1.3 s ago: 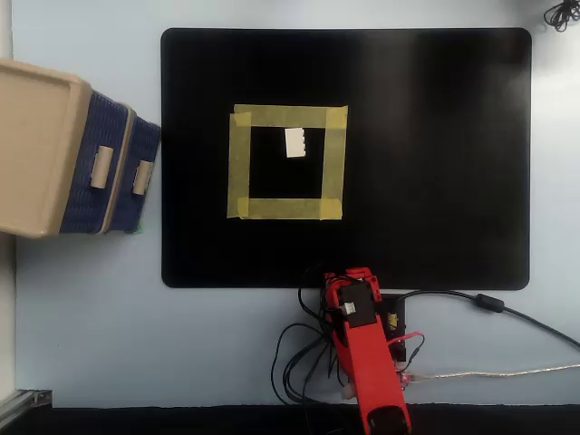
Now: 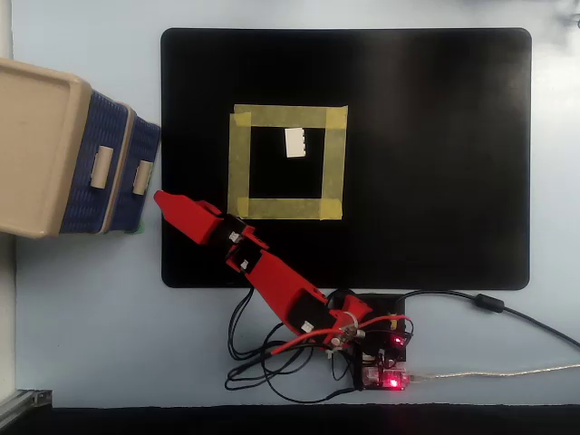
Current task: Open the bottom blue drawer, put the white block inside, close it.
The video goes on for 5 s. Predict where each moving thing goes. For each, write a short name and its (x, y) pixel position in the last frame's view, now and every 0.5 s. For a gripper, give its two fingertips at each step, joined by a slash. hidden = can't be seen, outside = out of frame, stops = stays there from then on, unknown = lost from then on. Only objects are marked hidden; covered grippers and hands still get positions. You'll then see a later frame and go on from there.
white block: (295, 142) (295, 142) (295, 142) (295, 142) (295, 142) (295, 142) hidden hidden (299, 142) (179, 201) (180, 197)
blue drawer with beige handle: (97, 166) (102, 167) (108, 169) (155, 181) (164, 184) stops
red robot gripper: (155, 197)/(159, 192) (148, 191)/(152, 187) (141, 186)/(146, 181) (203, 203)/(207, 198) (252, 178)/(286, 171) (270, 148)/(306, 142) (276, 147)/(306, 140) (283, 146)/(305, 142) (287, 143)/(309, 143) (166, 198)/(189, 202) (148, 188)/(188, 193)

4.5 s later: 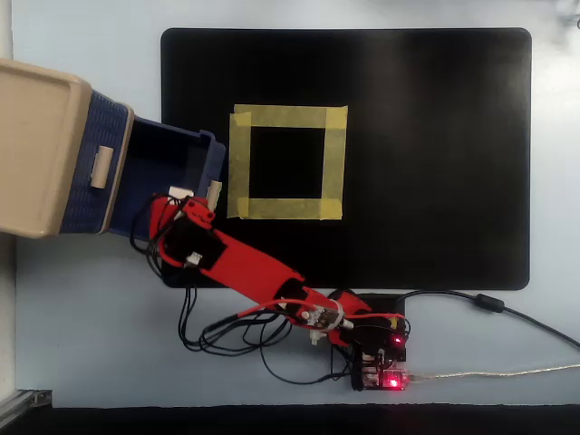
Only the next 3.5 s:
blue drawer with beige handle: (164, 184) (164, 184) (164, 184) (137, 177) (110, 169) (94, 165) stops
red robot gripper: (166, 198)/(189, 202) (148, 188)/(188, 193) (217, 196)/(227, 196) (228, 182)/(238, 182) (238, 169)/(248, 168) (288, 203)/(298, 202) (355, 273)/(364, 271) (356, 282)/(366, 281)

